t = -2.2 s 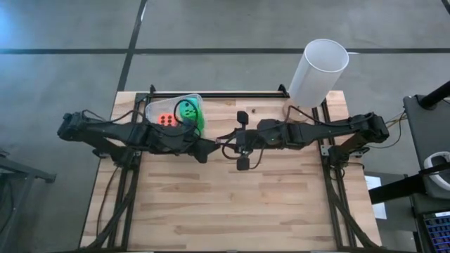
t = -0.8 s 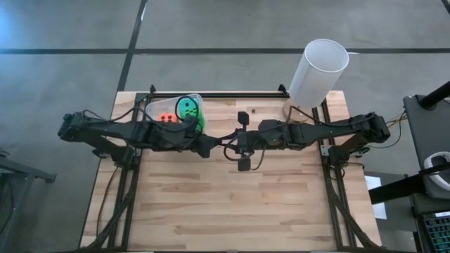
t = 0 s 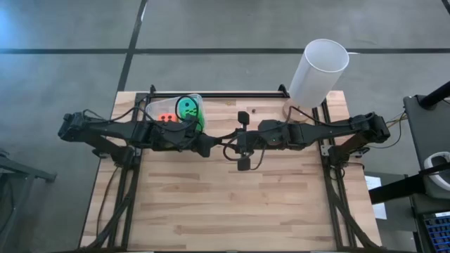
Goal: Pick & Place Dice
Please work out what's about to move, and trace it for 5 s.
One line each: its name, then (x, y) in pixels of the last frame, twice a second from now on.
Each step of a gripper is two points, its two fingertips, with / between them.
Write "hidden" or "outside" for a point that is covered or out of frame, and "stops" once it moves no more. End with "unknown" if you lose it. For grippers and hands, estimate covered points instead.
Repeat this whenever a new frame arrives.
robot's left gripper: (221, 141)/(222, 141) (221, 142)/(222, 142) (215, 137)/(217, 138) (179, 116)/(181, 116) (163, 111)/(166, 110) (155, 112)/(162, 111) (153, 102)/(162, 102) (156, 105)/(163, 107) (161, 111)/(167, 115) (165, 109)/(171, 112) (169, 106)/(175, 109)
robot's right gripper: (219, 141)/(219, 139) (219, 144)/(219, 137) (228, 143)/(228, 131) (241, 141)/(241, 130) (239, 142)/(239, 132) (239, 142)/(239, 132) (240, 133)/(241, 124) (242, 120)/(245, 115) (241, 120)/(245, 117) (249, 114)/(253, 111) (248, 115)/(251, 112)

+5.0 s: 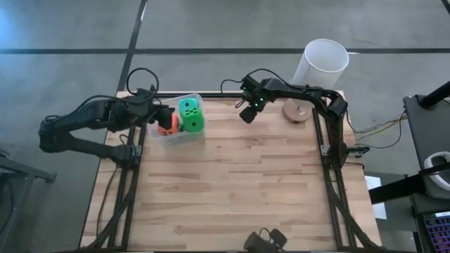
small brown die: hidden hidden hidden hidden hidden hidden hidden hidden (216, 97) (202, 106) (197, 111)
robot's left gripper: (169, 106)/(175, 109) (169, 106)/(175, 109) (169, 106)/(175, 109) (169, 106)/(175, 109) (169, 106)/(175, 109) (169, 106)/(175, 109) (169, 106)/(175, 109) (171, 106)/(176, 108) (176, 108)/(180, 108) (186, 110)/(188, 110) (193, 113)/(194, 113)
robot's right gripper: (248, 115)/(251, 112) (248, 113)/(251, 110) (250, 113)/(254, 109) (250, 112)/(252, 109) (251, 113)/(253, 110) (251, 111)/(252, 111) (245, 97)/(246, 96) (229, 91)/(230, 89) (218, 96)/(218, 95) (202, 106)/(202, 104) (196, 112)/(196, 110)

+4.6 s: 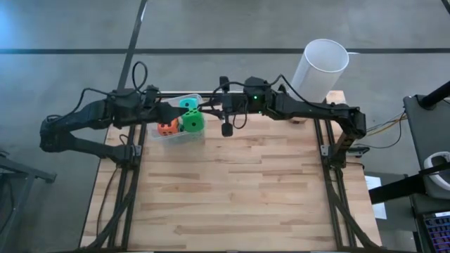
robot's left gripper: (187, 110)/(189, 110) (195, 113)/(196, 113) (197, 115)/(198, 115) (199, 115)/(199, 115) (199, 116)/(200, 116) (183, 109)/(184, 109) (162, 112)/(164, 112) (157, 110)/(160, 109) (153, 108)/(161, 108) (150, 102)/(159, 101) (155, 102)/(162, 102)
robot's right gripper: (201, 108)/(201, 106) (196, 112)/(196, 110) (196, 116)/(196, 113) (196, 116)/(196, 113) (197, 119)/(196, 110) (208, 117)/(207, 106) (212, 115)/(212, 104) (212, 115)/(212, 104) (212, 115)/(212, 104) (218, 105)/(219, 95) (223, 104)/(226, 98)

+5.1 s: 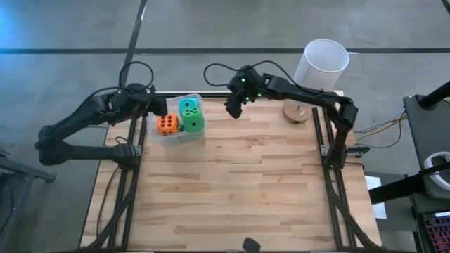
robot's right gripper: (223, 105)/(226, 99) (225, 107)/(229, 103) (226, 103)/(229, 100) (226, 103)/(230, 99) (226, 103)/(230, 100) (227, 104)/(230, 100) (226, 104)/(228, 100) (226, 103)/(228, 101) (227, 104)/(228, 103) (236, 110)/(236, 108) (235, 111)/(237, 109)

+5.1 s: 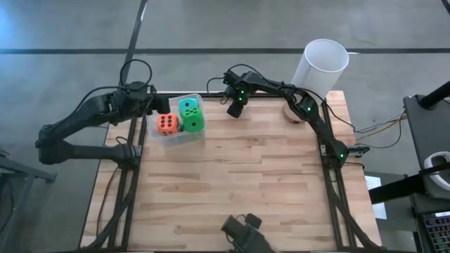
small yellow die: hidden hidden hidden (207, 102) (203, 103) (203, 103) (205, 103) (206, 103) (201, 107) (197, 110) (197, 111)
robot's left gripper: (163, 100)/(169, 100) (163, 101)/(170, 101) (169, 105)/(175, 104) (181, 108)/(184, 106) (182, 109)/(184, 108) (184, 111)/(186, 110) (196, 119)/(198, 118) (192, 113)/(193, 112) (192, 113)/(193, 112) (193, 112)/(193, 111) (197, 113)/(198, 112)
robot's right gripper: (236, 110)/(236, 109) (233, 99)/(234, 98) (217, 96)/(218, 94) (205, 105)/(206, 103) (204, 105)/(204, 103) (203, 104)/(203, 102) (204, 104)/(204, 102) (209, 101)/(210, 100) (203, 105)/(203, 103) (199, 110)/(199, 108) (198, 112)/(198, 109)

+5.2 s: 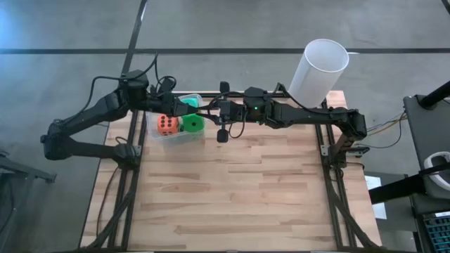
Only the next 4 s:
robot's left gripper: (198, 111)/(198, 111) (201, 112)/(202, 111) (201, 111)/(201, 111) (201, 111)/(201, 111) (201, 112)/(201, 112) (200, 111)/(200, 111) (188, 106)/(189, 106) (163, 108)/(165, 109) (157, 106)/(161, 106)
robot's right gripper: (198, 111)/(198, 109) (198, 111)/(198, 109) (198, 110)/(198, 108) (198, 114)/(199, 106) (198, 115)/(199, 104) (203, 115)/(204, 102) (222, 116)/(223, 101) stops

